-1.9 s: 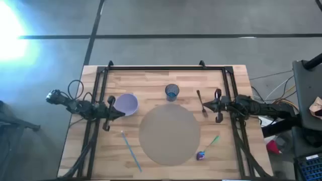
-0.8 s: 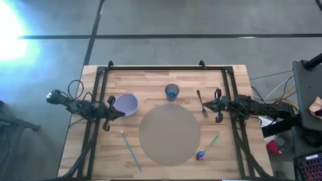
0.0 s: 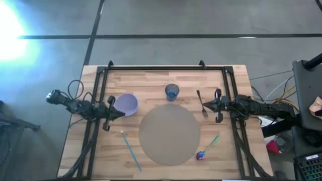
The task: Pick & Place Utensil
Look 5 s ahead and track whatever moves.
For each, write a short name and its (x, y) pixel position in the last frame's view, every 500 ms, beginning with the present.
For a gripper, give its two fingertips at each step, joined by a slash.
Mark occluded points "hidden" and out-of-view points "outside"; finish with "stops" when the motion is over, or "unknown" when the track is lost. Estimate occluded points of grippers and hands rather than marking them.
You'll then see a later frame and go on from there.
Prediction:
robot's left gripper: (126, 116)/(126, 116) (126, 116)/(126, 116) (126, 116)/(126, 116) (126, 116)/(126, 116) (126, 116)/(126, 116) (126, 116)/(126, 116) (126, 116)/(126, 116) (126, 115)/(126, 115) (126, 114)/(125, 115) (123, 97)/(124, 102) (120, 89)/(122, 93)

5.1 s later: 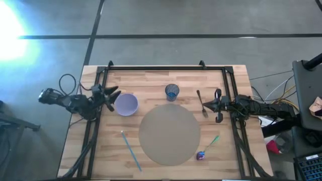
purple bowl: (126, 105) (126, 105) (126, 105) (126, 105) (126, 105) (126, 105) (126, 105) (127, 104) (129, 104) (131, 103) (135, 103)
robot's left gripper: (120, 88)/(123, 92) (120, 85)/(124, 88) (121, 86)/(125, 89) (118, 87)/(122, 90) (119, 90)/(123, 94) (119, 90)/(123, 93) (120, 92)/(123, 96) (121, 93)/(124, 96) (122, 96)/(123, 97) (124, 96)/(124, 96) (128, 95)/(128, 95)

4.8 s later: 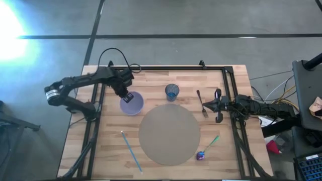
purple bowl: (132, 103) (139, 104) (151, 112) (156, 118) (161, 125) (166, 132) stops
robot's left gripper: (125, 95)/(125, 95) (134, 96)/(134, 96) (146, 102)/(146, 102) (155, 112)/(155, 112) (157, 121)/(157, 121) (160, 122)/(160, 122) (157, 123)/(157, 123) (160, 122)/(160, 122) stops

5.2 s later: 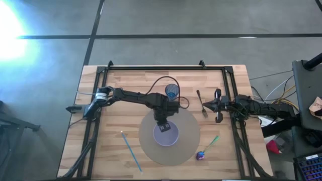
robot's left gripper: (161, 122)/(162, 125) (162, 120)/(163, 123) (162, 114)/(163, 117) (160, 105)/(161, 108) (157, 109)/(157, 110) (150, 108)/(150, 109) (148, 108)/(148, 110) stops
robot's right gripper: (203, 104)/(203, 104) (203, 104)/(203, 104) (203, 104)/(203, 104) (203, 103)/(203, 103) (207, 100)/(207, 100) (212, 94)/(212, 92) (210, 81)/(210, 77) (205, 75)/(208, 71) (201, 73)/(206, 70) (191, 74)/(195, 71) (183, 81)/(187, 79)

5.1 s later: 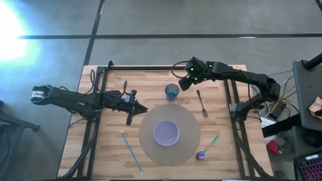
blue translucent cup: (172, 93) (172, 93) (172, 93) (172, 93) (172, 93) (170, 93) (167, 94) (165, 93) (163, 89) (162, 85) (162, 84)
robot's left gripper: (147, 109)/(147, 111) (147, 109)/(147, 111) (147, 109)/(147, 111) (147, 110)/(147, 111) (147, 110)/(147, 111) (147, 108)/(147, 109) (148, 101)/(148, 103) (146, 89)/(149, 93) (148, 81)/(151, 85) (155, 78)/(158, 82) (154, 75)/(158, 79)
robot's right gripper: (182, 83)/(186, 80) (178, 85)/(183, 82) (176, 88)/(180, 86) (175, 90)/(179, 87) (176, 90)/(177, 89) (175, 88)/(175, 88) (169, 87)/(169, 87) (168, 86)/(168, 86) (166, 82)/(166, 82) (166, 77)/(166, 77) (166, 77)/(166, 77)

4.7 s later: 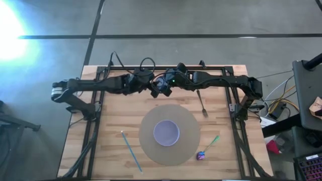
blue translucent cup: (162, 84) (162, 83) (161, 82) (160, 83) (158, 85) (154, 87) (148, 93) (142, 99) (140, 102) (140, 105) (139, 107)
robot's left gripper: (155, 77)/(159, 81) (154, 75)/(158, 79) (155, 75)/(156, 76) (155, 75)/(156, 75) (154, 77)/(154, 77) (152, 80)/(152, 80) (146, 88)/(147, 88) (139, 93)/(139, 93) (138, 97)/(138, 97) stops
robot's right gripper: (166, 77)/(166, 77) (165, 76)/(165, 76) (165, 76)/(165, 76) (165, 76)/(165, 76) (163, 79)/(164, 78) (162, 81)/(165, 77) (169, 79)/(172, 74) (180, 84)/(182, 80) (185, 99)/(186, 95) (189, 108)/(190, 106) (193, 109)/(193, 107)

